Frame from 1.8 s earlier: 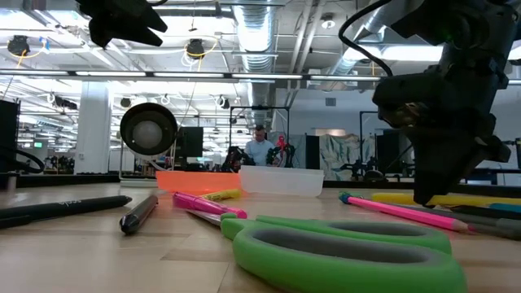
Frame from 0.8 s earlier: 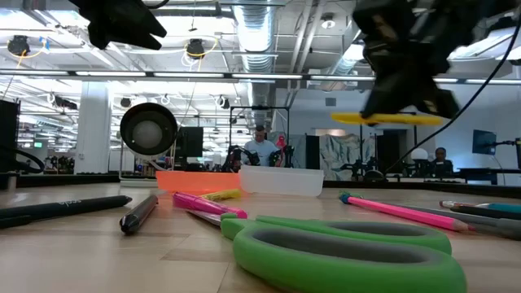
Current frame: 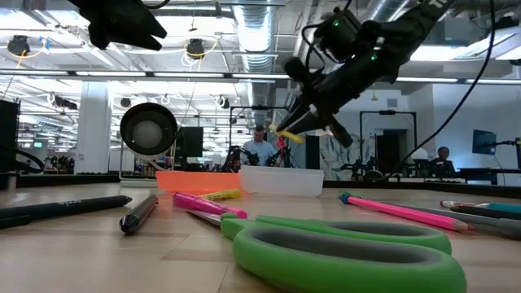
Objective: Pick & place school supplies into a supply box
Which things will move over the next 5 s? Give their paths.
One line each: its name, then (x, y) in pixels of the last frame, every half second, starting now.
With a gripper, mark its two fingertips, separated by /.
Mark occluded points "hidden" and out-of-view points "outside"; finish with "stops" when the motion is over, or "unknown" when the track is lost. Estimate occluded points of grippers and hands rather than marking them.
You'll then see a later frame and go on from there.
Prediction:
robot's left gripper: (162, 47)/(166, 37) (162, 47)/(167, 36) (162, 54)/(168, 39) (199, 95)/(209, 81) (218, 155)/(235, 151) (210, 167)/(229, 164) (212, 190)/(233, 187) (203, 197)/(224, 197) (204, 201)/(225, 201) (202, 212)/(215, 213) (210, 211)/(212, 212)
robot's right gripper: (280, 131)/(281, 134) (278, 129)/(285, 136) (297, 90)/(302, 98) (363, 78)/(365, 83) (403, 63)/(404, 68) (411, 54)/(411, 60) (413, 57)/(414, 63) stops

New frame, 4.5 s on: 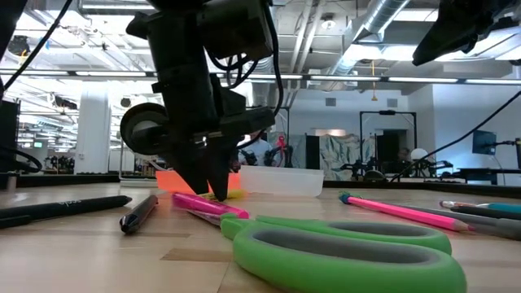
yellow highlighter: (220, 195) (228, 195) (230, 196) (243, 199) (266, 199) (276, 194) (295, 156) (295, 146) (290, 145) (286, 146) (283, 146)
grey pen with black cap: (140, 213) (140, 213) (140, 213) (129, 213) (131, 213) (136, 213) stops
robot's left gripper: (202, 212)/(215, 213) (210, 211)/(212, 212) (207, 213)/(211, 214) (227, 214)/(229, 214) (258, 208)/(259, 207) (276, 199)/(277, 199) (297, 161)/(298, 160) (300, 137)/(302, 136) (291, 145)/(292, 144) (282, 149)/(283, 149) (280, 149)/(283, 149)

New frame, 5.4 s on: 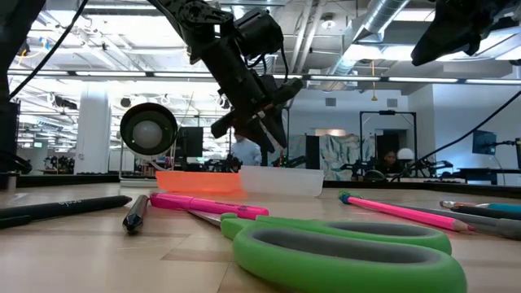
green pen: (354, 197) (354, 197) (354, 197) (354, 197) (354, 197) (354, 197) (357, 197) (373, 198) (388, 198) (403, 198) (418, 197)
pink pencil with blue eraser: (405, 212) (405, 212) (405, 212) (405, 212) (405, 212) (405, 212) (394, 212) (344, 212) (293, 212) (287, 212) (293, 212)
robot's left gripper: (275, 151)/(285, 147) (283, 144)/(293, 139) (280, 105)/(286, 98) (229, 95)/(230, 90) (202, 95)/(200, 94) (204, 95)/(202, 95) (203, 95)/(202, 94) (201, 93)/(200, 92) (200, 93)/(199, 92) (202, 93)/(201, 92) (206, 91)/(206, 90)
robot's right gripper: (412, 59)/(414, 64) (410, 59)/(412, 65) (411, 81)/(414, 87) (364, 130)/(372, 136) (348, 155)/(360, 162) (349, 183)/(373, 192) (357, 198)/(378, 203) (378, 206)/(395, 208) (395, 210)/(405, 210) (408, 209)/(409, 209) (422, 199)/(423, 199)

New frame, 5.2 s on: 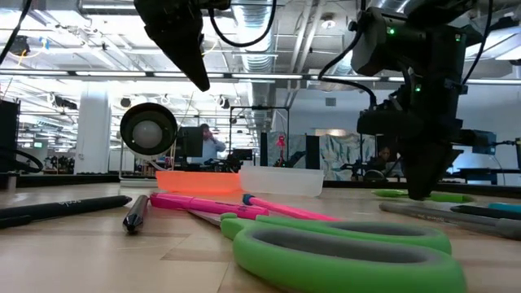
green pen: (423, 196) (399, 177) (353, 155) (308, 132) (299, 142) hidden hidden hidden hidden hidden hidden
robot's left gripper: (207, 90)/(207, 89) (207, 90)/(207, 89) (209, 90)/(209, 89) (209, 90)/(209, 89) (209, 90)/(210, 89) (209, 89)/(211, 89) (195, 93)/(197, 91) (154, 82)/(157, 74) (115, 84)/(124, 70) (77, 146)/(91, 137) (61, 200)/(78, 194)
robot's right gripper: (418, 197)/(419, 197) (395, 177)/(396, 177) (361, 128)/(362, 128) (304, 132)/(305, 132) (291, 147)/(292, 148) (290, 145)/(295, 150) (284, 108)/(289, 115) (312, 79)/(314, 85) (329, 61)/(327, 66) (341, 58)/(338, 64) (342, 59)/(339, 66)

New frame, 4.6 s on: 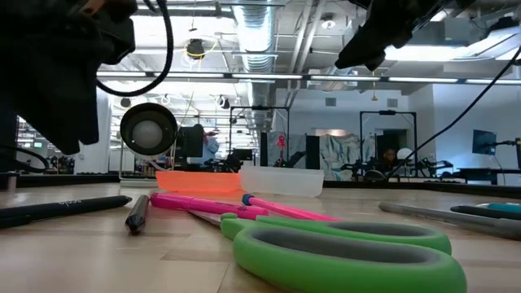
black pen with white logo: (59, 209) (59, 209) (59, 209) (58, 209) (57, 209) (55, 208) (47, 203) (29, 199) (72, 163) (122, 130) (197, 112)
robot's left gripper: (75, 153)/(89, 145) (65, 199)/(82, 193) (72, 198)/(88, 193) (85, 197)/(97, 194) (74, 219)/(87, 217) (43, 227)/(49, 228) (13, 218)/(15, 219) (31, 209)/(32, 209) (90, 174)/(90, 174) (143, 123)/(144, 123) (215, 110)/(216, 110)
robot's right gripper: (342, 60)/(339, 66) (342, 59)/(339, 66) (341, 60)/(338, 66) (339, 64)/(336, 70) (339, 64)/(336, 70) (339, 65)/(337, 70) (338, 67)/(336, 72) (338, 66)/(336, 72) (337, 61)/(335, 68) (334, 52)/(332, 60) (333, 53)/(332, 61)

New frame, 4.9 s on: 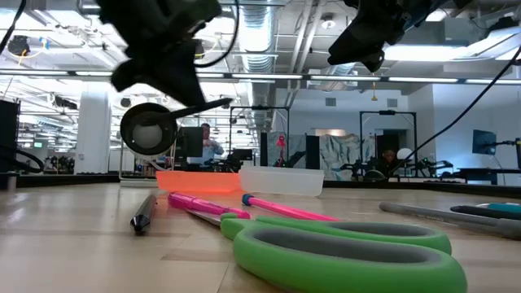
black pen with white logo: (186, 112) (241, 112) (265, 123) (274, 140) (273, 139) hidden hidden hidden hidden hidden hidden
robot's left gripper: (203, 111)/(203, 111) (251, 109)/(251, 108) (276, 122)/(277, 121) (279, 136)/(280, 135) (275, 136)/(281, 133) (292, 117)/(301, 108) (291, 70)/(294, 59) (272, 81)/(274, 71) (272, 81)/(274, 71) (268, 85)/(270, 75) (267, 86)/(269, 77)
robot's right gripper: (333, 54)/(331, 61) (343, 53)/(342, 61) (355, 58)/(355, 66) (367, 63)/(368, 71) (367, 63)/(368, 71) (380, 76)/(382, 84) (439, 64)/(440, 76) outside outside outside outside

